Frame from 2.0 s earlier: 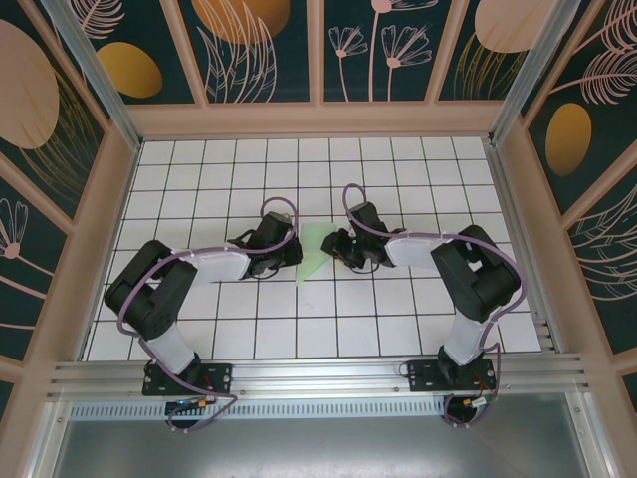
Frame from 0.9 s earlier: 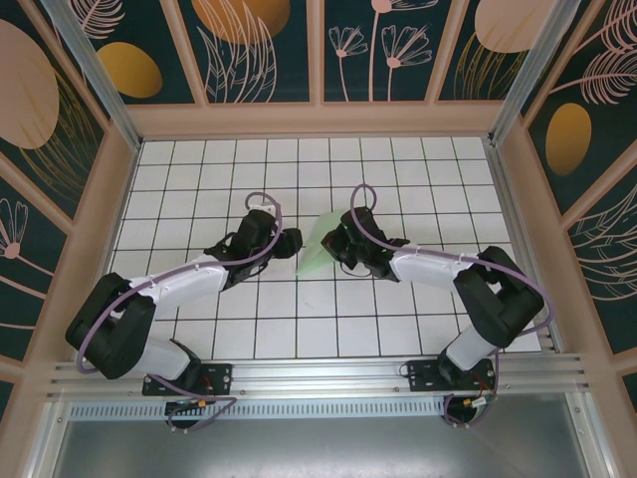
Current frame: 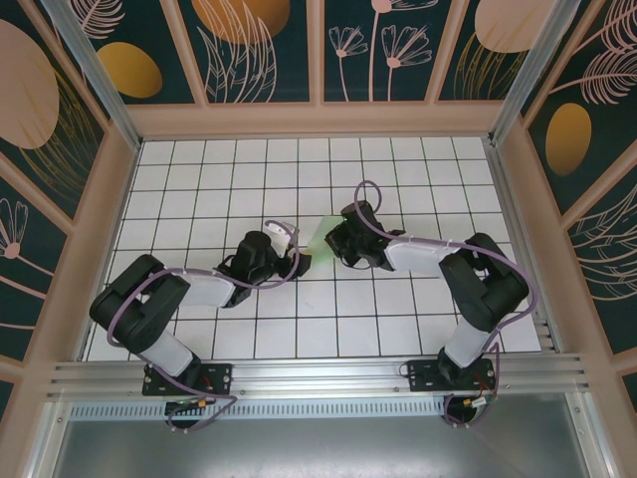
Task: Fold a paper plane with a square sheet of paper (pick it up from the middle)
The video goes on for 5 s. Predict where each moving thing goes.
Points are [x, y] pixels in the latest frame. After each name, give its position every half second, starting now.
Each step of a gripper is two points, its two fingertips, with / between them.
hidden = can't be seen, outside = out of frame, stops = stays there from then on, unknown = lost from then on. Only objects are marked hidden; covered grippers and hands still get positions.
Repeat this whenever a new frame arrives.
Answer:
robot's left gripper: [293, 246]/[310, 255] [307, 249]/[317, 258] [313, 246]/[319, 253] [316, 247]/[319, 251] [315, 247]/[320, 253] [311, 251]/[319, 259] [310, 250]/[316, 257] [314, 253]/[317, 256] [320, 256]/[323, 258] stops
robot's right gripper: [329, 242]/[329, 242] [329, 241]/[330, 241] [327, 243]/[327, 243] [326, 242]/[327, 242] [329, 231]/[339, 244] [325, 235]/[332, 244] [325, 234]/[331, 242] [327, 237]/[336, 246] [337, 241]/[346, 249] [331, 243]/[338, 249] [329, 245]/[338, 252]

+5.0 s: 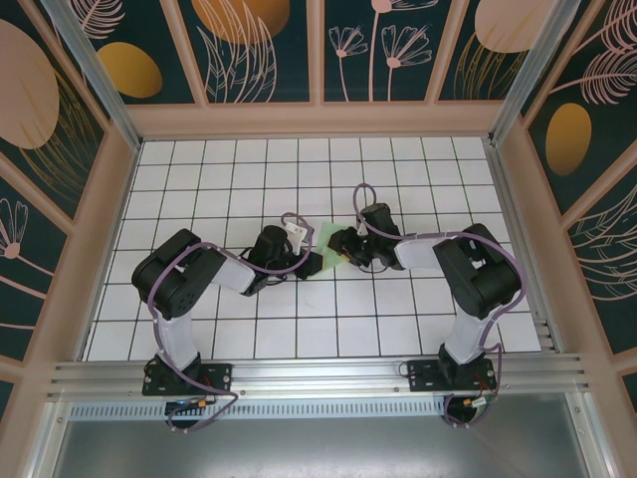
robot's left gripper: [320, 258]/[325, 260] [321, 258]/[326, 261] [306, 253]/[317, 255] [306, 253]/[314, 254] [314, 256]/[319, 256] [314, 257]/[318, 257] [314, 259]/[317, 258] [311, 254]/[315, 254] [310, 254]/[314, 254] [313, 259]/[317, 259] [313, 262]/[316, 262]

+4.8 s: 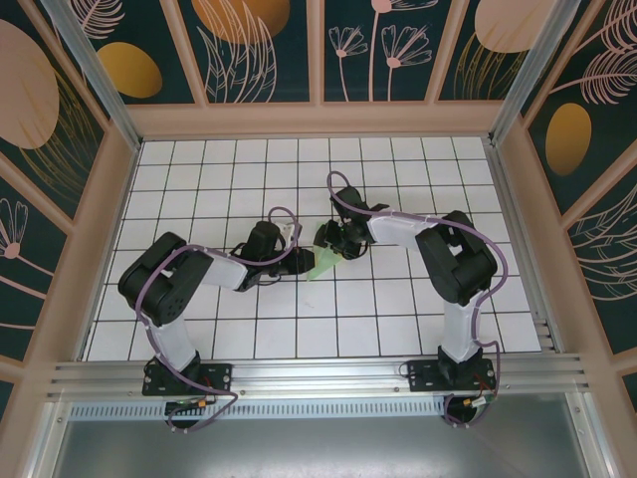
robot's left gripper: [313, 260]/[317, 260] [313, 262]/[316, 261] [314, 262]/[316, 261] [314, 261]/[316, 261] [314, 261]/[317, 261] [307, 248]/[312, 247] [312, 249]/[316, 248] [314, 253]/[317, 253] stops

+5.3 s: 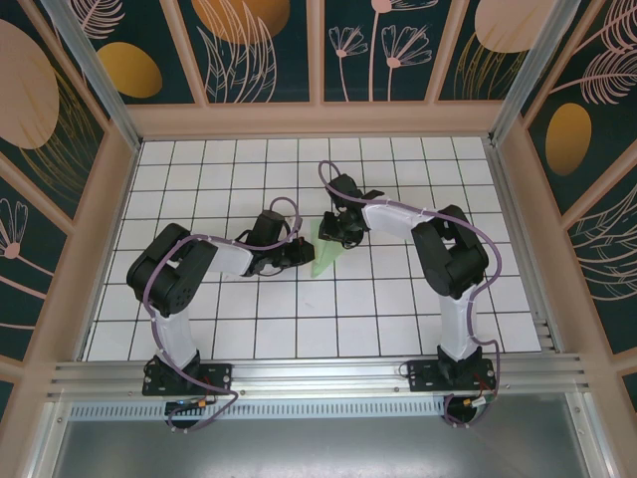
robot's right gripper: [325, 237]/[335, 239] [326, 240]/[333, 242] [325, 241]/[335, 243] [323, 241]/[335, 243] [321, 241]/[335, 244] [320, 242]/[335, 244] [320, 242]/[335, 244] [320, 231]/[334, 234] [323, 242]/[324, 243] stops

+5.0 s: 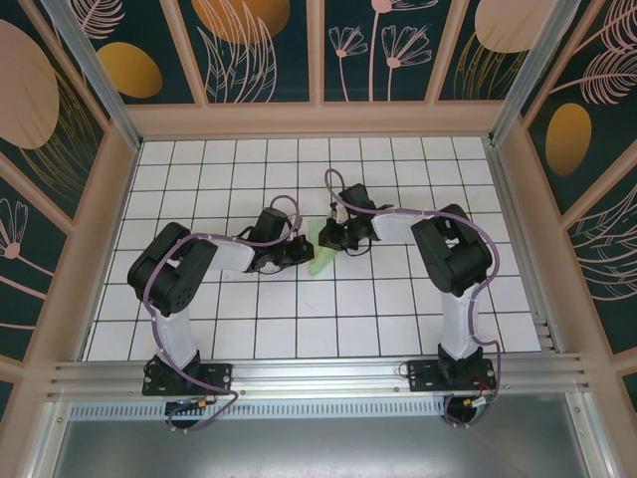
robot's left gripper: [312, 254]/[313, 254] [312, 254]/[313, 254] [312, 254]/[313, 254] [312, 254]/[313, 254] [313, 254]/[313, 254] [312, 254]/[313, 254] [310, 242]/[312, 241] stops
robot's right gripper: [321, 243]/[322, 244] [323, 235]/[324, 235] [325, 228]/[326, 228] [333, 213]/[334, 213] [326, 219]/[326, 219] [322, 244]/[322, 244] [323, 246]/[323, 246] [323, 246]/[323, 246] [322, 246]/[322, 246] [312, 257]/[312, 257] [311, 262]/[312, 263]

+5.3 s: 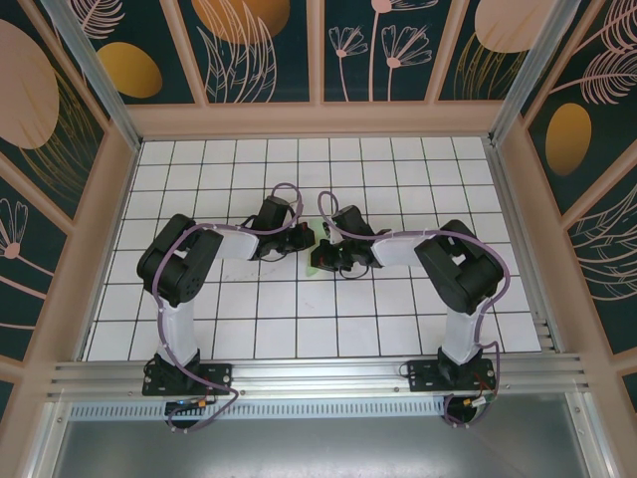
robot's left gripper: [313, 240]/[313, 240] [313, 240]/[313, 240] [313, 240]/[313, 240] [313, 240]/[313, 240] [313, 240]/[314, 240] [313, 240]/[314, 240] [313, 240]/[314, 240] [308, 241]/[313, 240] [290, 266]/[298, 263] [293, 268]/[296, 267] [294, 272]/[295, 272]
robot's right gripper: [311, 263]/[312, 263] [307, 264]/[307, 264] [307, 266]/[307, 267] [309, 269]/[310, 269] [320, 250]/[323, 251] [319, 248]/[321, 249] [320, 248]/[321, 249] [319, 250]/[320, 250] [312, 254]/[312, 255] stops

